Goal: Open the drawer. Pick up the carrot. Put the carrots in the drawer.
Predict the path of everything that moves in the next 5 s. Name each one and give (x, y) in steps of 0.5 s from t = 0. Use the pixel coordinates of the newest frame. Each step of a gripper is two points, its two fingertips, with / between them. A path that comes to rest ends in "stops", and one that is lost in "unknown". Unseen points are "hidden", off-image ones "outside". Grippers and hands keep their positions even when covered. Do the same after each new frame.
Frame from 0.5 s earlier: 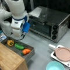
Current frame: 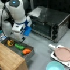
gray drawer: (19, 48) (19, 48) (19, 48) (19, 49) (19, 49) (18, 49) (18, 50) (17, 51) (16, 52) (13, 54) (13, 55)
orange toy carrot: (26, 52) (26, 52) (26, 52) (26, 52) (26, 52) (26, 52) (25, 53) (25, 54) (23, 55) (21, 57) (21, 57)
green toy cucumber: (19, 47) (19, 47) (19, 47) (20, 47) (20, 47) (19, 48) (19, 48) (19, 49) (17, 50) (15, 52) (14, 52)
yellow toy bell pepper: (11, 43) (11, 43) (11, 43) (11, 43) (11, 43) (11, 43) (10, 44) (10, 44) (9, 45) (6, 46) hidden
gripper: (24, 38)/(28, 31) (25, 39)/(29, 33) (24, 39)/(29, 32) (24, 40)/(28, 34) (23, 43)/(28, 37) (23, 43)/(28, 37) (22, 44)/(27, 37) (21, 44)/(26, 38) (21, 45)/(26, 38) (18, 47)/(23, 40) (17, 47)/(22, 40)

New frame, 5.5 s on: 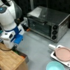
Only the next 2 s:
gripper: (16, 48)/(22, 41) (16, 48)/(21, 41) (16, 48)/(21, 41) (17, 44)/(22, 37) (20, 39)/(25, 33)

